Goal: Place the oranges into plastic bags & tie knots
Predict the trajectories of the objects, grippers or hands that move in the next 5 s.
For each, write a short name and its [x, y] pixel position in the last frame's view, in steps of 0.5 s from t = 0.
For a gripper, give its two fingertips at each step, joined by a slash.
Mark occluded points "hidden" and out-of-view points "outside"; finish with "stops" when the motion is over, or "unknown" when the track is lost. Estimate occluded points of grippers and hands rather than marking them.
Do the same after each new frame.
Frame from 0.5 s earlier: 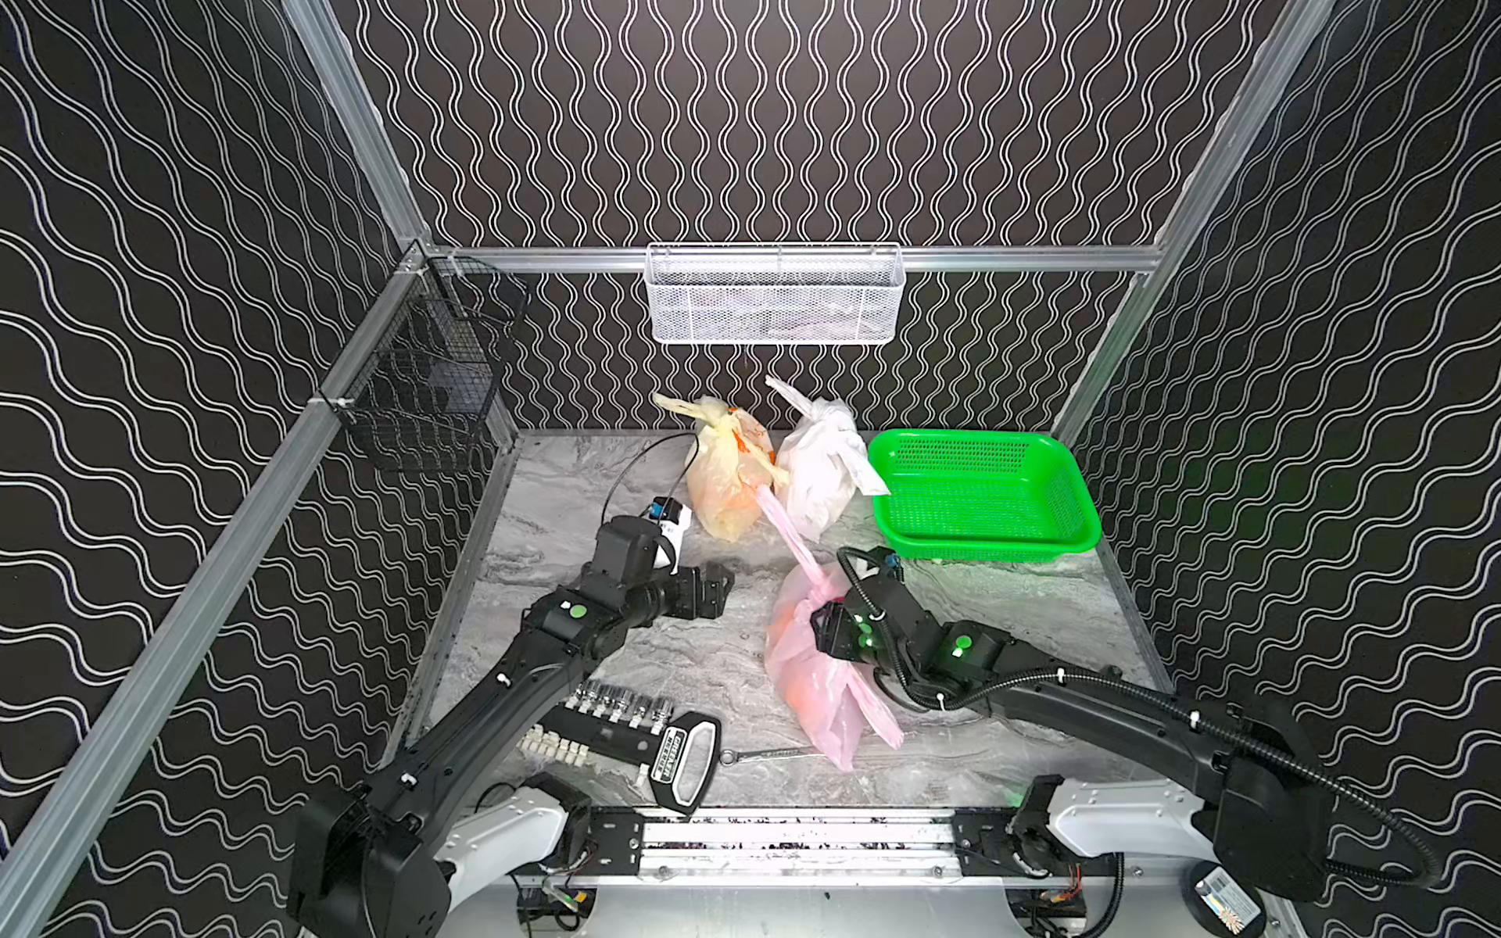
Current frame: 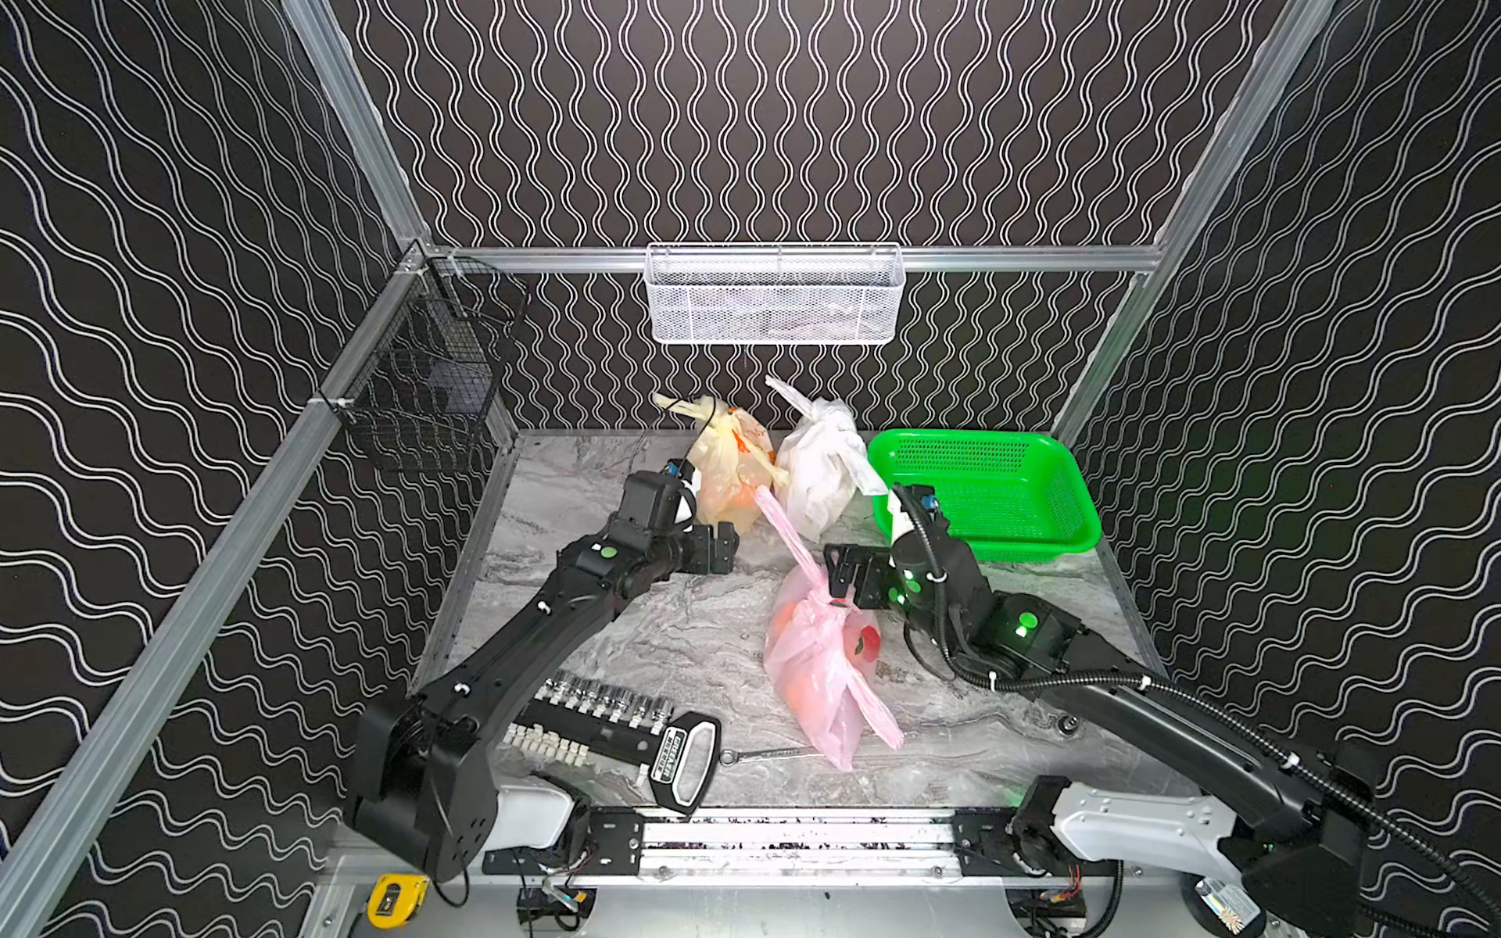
pink plastic bag of oranges: [821, 654] [846, 654] [872, 654] [895, 655] [912, 657] stops
white plastic bag of oranges: [821, 462] [821, 462] [821, 462] [821, 462] [821, 462] [820, 464] [815, 476] [811, 488] [807, 515] [810, 603] [813, 648]
robot's left gripper: [681, 535]/[737, 540] [672, 550]/[726, 557] [709, 570]/[760, 584] [762, 581]/[814, 600] [695, 527]/[746, 527] [667, 493]/[714, 487] [671, 482]/[717, 477] [668, 488]/[715, 481] [652, 519]/[702, 513] [643, 559]/[695, 554] [653, 557]/[707, 551]
robot's right gripper: [822, 550]/[882, 550] [794, 601]/[836, 605] [856, 595]/[859, 595] [902, 590]/[937, 593] [867, 488]/[929, 489] [814, 421]/[864, 436] [811, 418]/[855, 432] [821, 437]/[833, 440] [799, 460]/[806, 461] [794, 540]/[802, 540] [783, 572]/[837, 575]

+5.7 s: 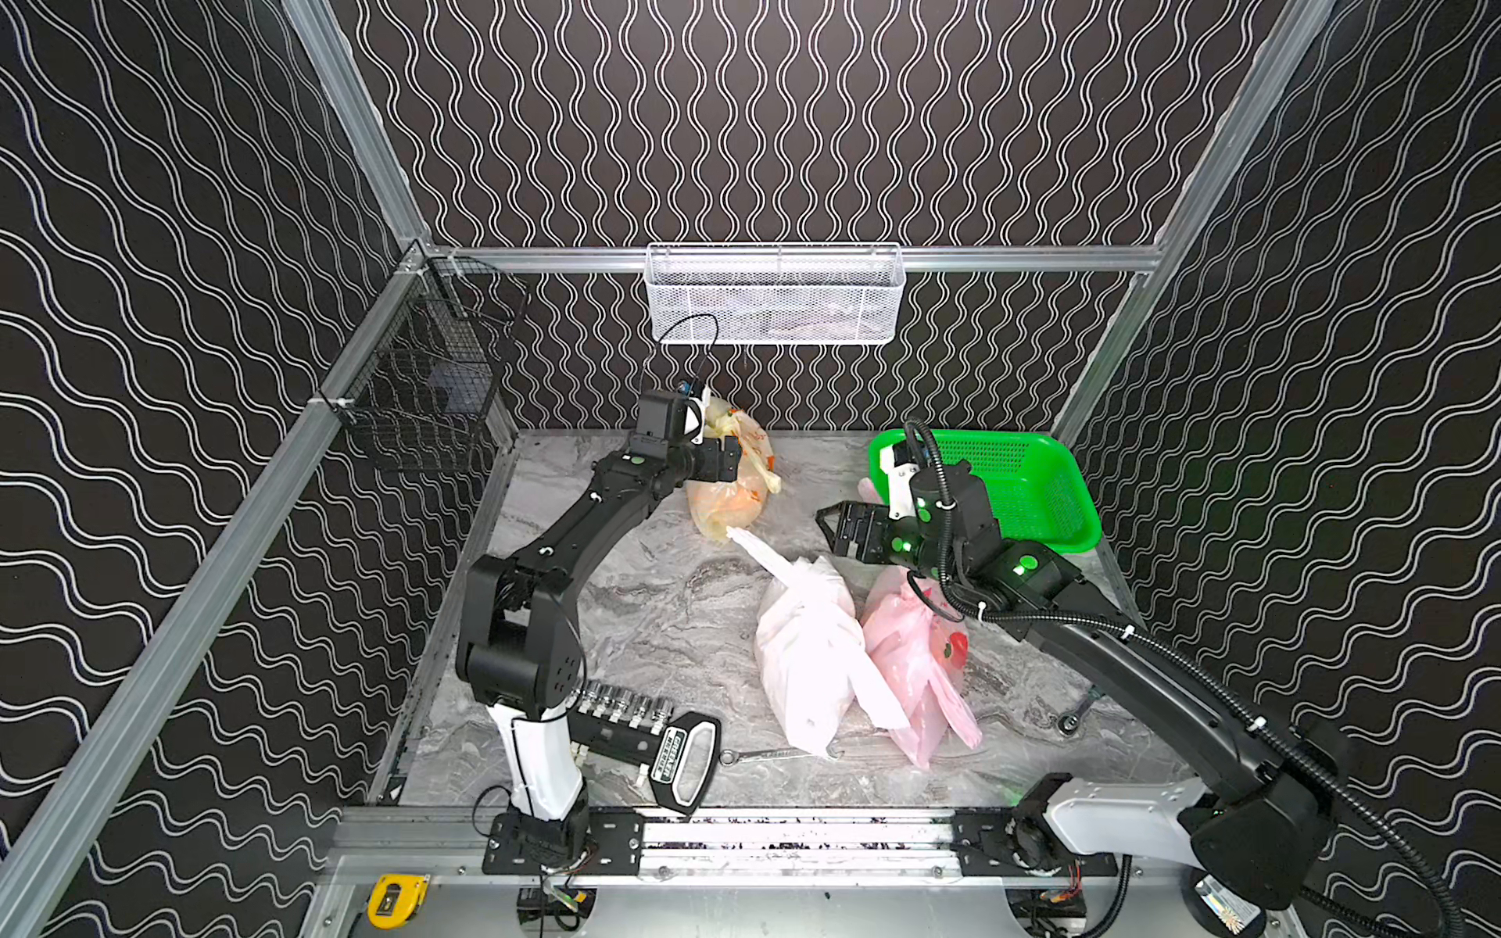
yellow plastic bag of oranges: [729, 474] [729, 476] [711, 494] [692, 511] [640, 577] [608, 631] [677, 646] [688, 633] [697, 624] stops
robot's left gripper: [690, 444]/[740, 450] [700, 420]/[749, 423] [717, 437]/[739, 439] [708, 445]/[714, 447] [636, 526]/[644, 526] [594, 575]/[600, 574] [689, 589]/[694, 588] [700, 546]/[703, 546] [659, 558]/[717, 560] [551, 554]/[617, 548] [567, 584]/[627, 583]
robot's right gripper: [818, 514]/[869, 515] [818, 528]/[867, 529] [823, 526]/[869, 527] [851, 503]/[899, 507] [880, 488]/[929, 494] [876, 497]/[924, 503] [881, 500]/[929, 505] [915, 503]/[973, 512] [949, 497]/[1015, 509] [1021, 543]/[1085, 567] [981, 578]/[1039, 593]

